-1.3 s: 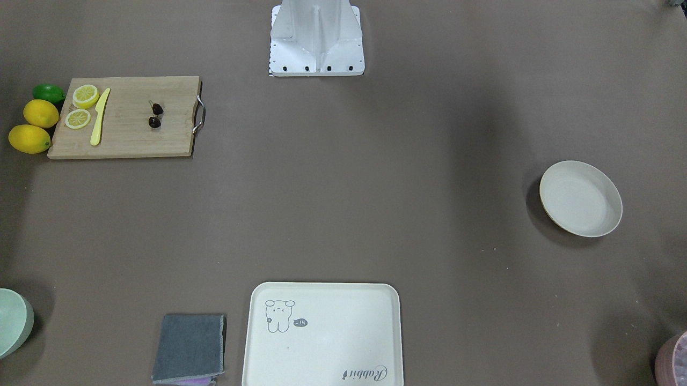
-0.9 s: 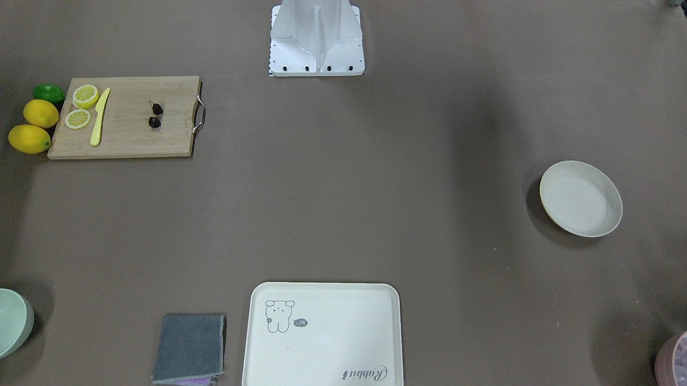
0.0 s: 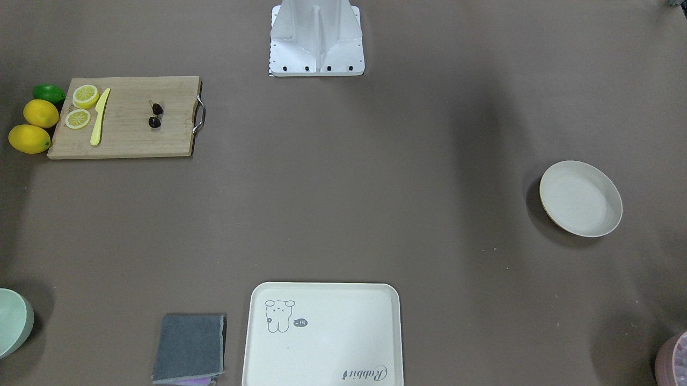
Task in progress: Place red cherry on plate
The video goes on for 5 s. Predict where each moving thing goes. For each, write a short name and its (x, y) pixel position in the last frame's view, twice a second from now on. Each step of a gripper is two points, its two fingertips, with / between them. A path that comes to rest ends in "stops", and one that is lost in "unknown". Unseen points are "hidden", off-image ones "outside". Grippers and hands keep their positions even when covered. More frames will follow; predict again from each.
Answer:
robot's left gripper: outside outside outside outside outside outside outside outside outside (666, 194)/(632, 190) (632, 195)/(600, 189)

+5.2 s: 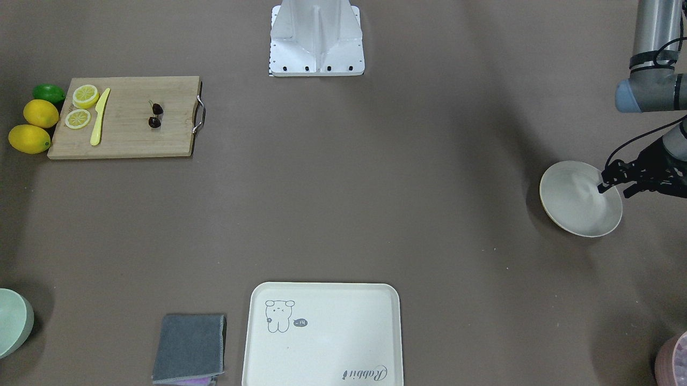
round white plate: (581, 198) (587, 203) (593, 208) (589, 211) (503, 199) (418, 188) (349, 179) (331, 178) (317, 177) stops
robot's left gripper: (627, 196)/(598, 190) (612, 196)/(604, 194) (622, 197)/(621, 197) (637, 208)/(636, 208) (573, 209)/(572, 209) (465, 185)/(464, 185) (381, 164)/(380, 164) (352, 161)/(350, 161) (355, 165)/(354, 165) (381, 175)/(360, 179) (418, 192)/(385, 195)
robot's right gripper: outside outside outside outside outside (57, 152)/(16, 148) (89, 137)/(49, 132) (113, 134)/(75, 128) (132, 129)/(95, 122) (148, 124)/(110, 118) (164, 119)/(126, 115)

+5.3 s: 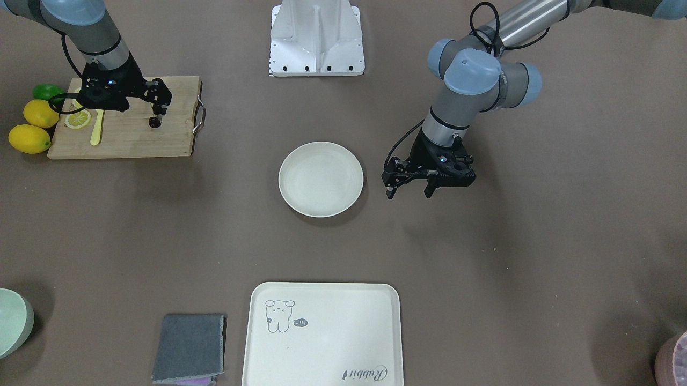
pair of dark red cherries: (156, 116) (156, 116) (156, 116) (154, 117) (164, 123) (186, 134) (231, 149) (294, 168) (327, 179) stops
robot's left gripper: (425, 197)/(390, 197) (427, 198)/(392, 199) (429, 199)/(393, 199) (429, 199)/(394, 200) (433, 201)/(397, 202) (473, 219)/(434, 217) (552, 227)/(512, 226) (632, 214)/(590, 212) (681, 204)/(636, 202) outside/(652, 197) outside
robot's right gripper: (163, 114)/(125, 111) (161, 110)/(124, 109) (165, 108)/(133, 107) (153, 110)/(150, 110) (149, 109)/(148, 109) (183, 124)/(182, 124) (253, 155)/(252, 155) (310, 164)/(309, 164) (326, 172)/(324, 173) (322, 179)/(296, 183) (243, 181)/(198, 187)

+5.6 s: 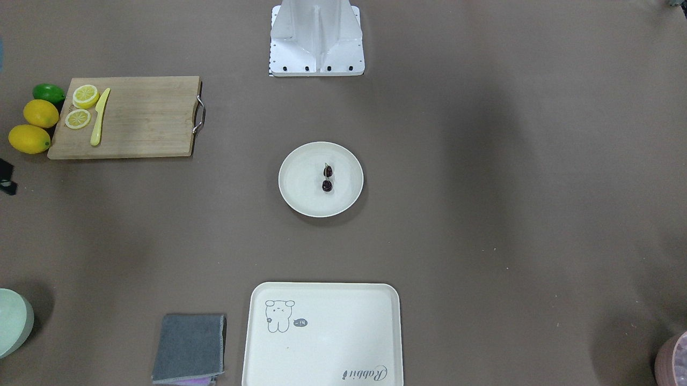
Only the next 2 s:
robot's right gripper: (20, 191)/outside outside outside outside outside

